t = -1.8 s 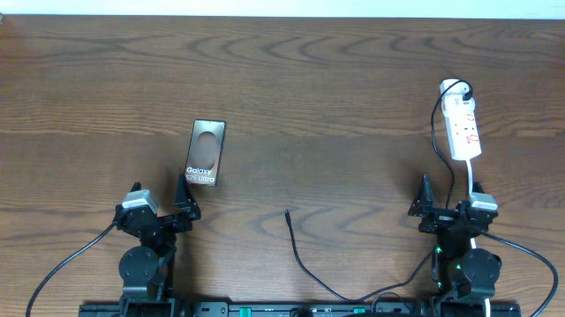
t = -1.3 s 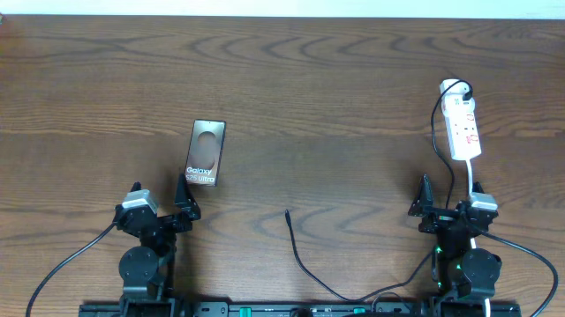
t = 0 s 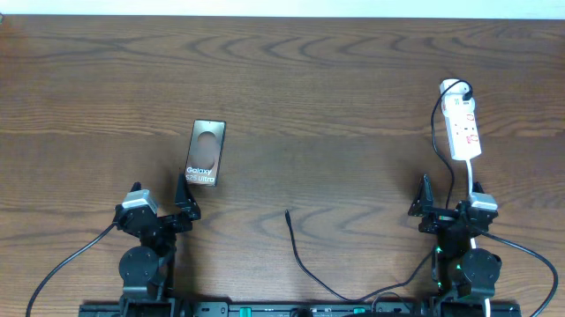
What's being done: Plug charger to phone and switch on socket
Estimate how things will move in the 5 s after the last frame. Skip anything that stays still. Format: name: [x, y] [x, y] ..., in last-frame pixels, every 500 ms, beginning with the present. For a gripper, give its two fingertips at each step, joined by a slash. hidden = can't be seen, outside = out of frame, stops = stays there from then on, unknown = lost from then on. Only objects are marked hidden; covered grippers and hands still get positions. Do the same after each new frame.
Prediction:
robot's left gripper: [141, 184]/[183, 177] [141, 184]/[183, 177] [141, 184]/[183, 177] [140, 183]/[183, 177] [133, 151]/[182, 148] [136, 97]/[186, 96] [153, 106]/[198, 108] [173, 118]/[197, 119] [165, 116]/[208, 119] [173, 135]/[213, 138] [186, 146]/[224, 151]

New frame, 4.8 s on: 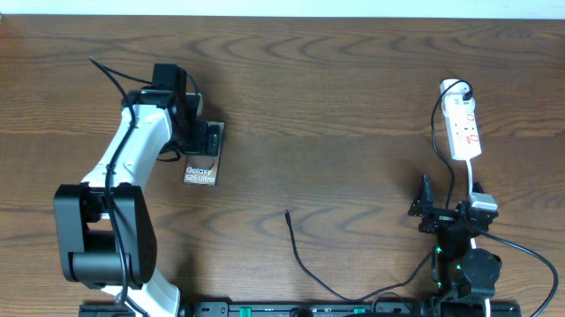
robot's left gripper: [177, 145]/[216, 148] [186, 147]/[224, 153] [187, 148]/[224, 153] [188, 147]/[225, 151] [188, 149]/[225, 154] [190, 149]/[227, 152] [190, 153]/[227, 156] stops

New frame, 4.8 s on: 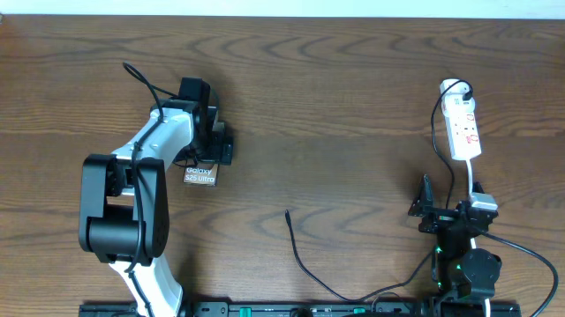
robot's left gripper: [189, 157]/[227, 160] [189, 157]/[227, 160] [190, 157]/[226, 160] [190, 157]/[226, 160] [191, 157]/[225, 160] [192, 158]/[224, 160] [194, 158]/[222, 160] [194, 158]/[222, 160] [194, 157]/[222, 160] [193, 157]/[221, 160] [188, 143]/[219, 146]

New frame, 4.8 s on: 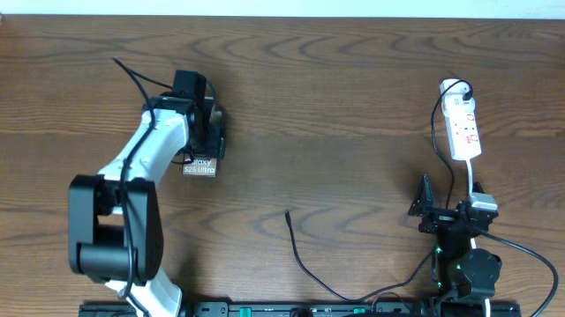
Galaxy S25 Ultra phone: [202, 144] [207, 139] [210, 144] [210, 149] [211, 154] [211, 160] stops
robot's left gripper: [189, 147]/[219, 150] [196, 142]/[226, 145] [203, 146]/[232, 148] [198, 152]/[227, 154] [198, 154]/[227, 156] [198, 168]/[227, 170] [198, 165]/[227, 168] [197, 165]/[225, 167] stops

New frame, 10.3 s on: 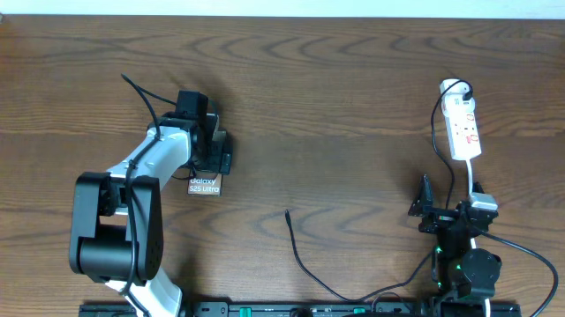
Galaxy S25 Ultra phone: [207, 162] [207, 162] [206, 162] [206, 162] [206, 162] [206, 161] [206, 158] [211, 154] [236, 140] [262, 117] [279, 94]
robot's left gripper: [191, 161]/[226, 166] [192, 160]/[226, 165] [192, 160]/[225, 165] [193, 160]/[224, 165] [194, 160]/[223, 165] [194, 160]/[223, 165] [194, 161]/[223, 165] [194, 154]/[223, 158] [213, 141]/[241, 143] [260, 122]/[277, 112] [278, 96]/[283, 69]

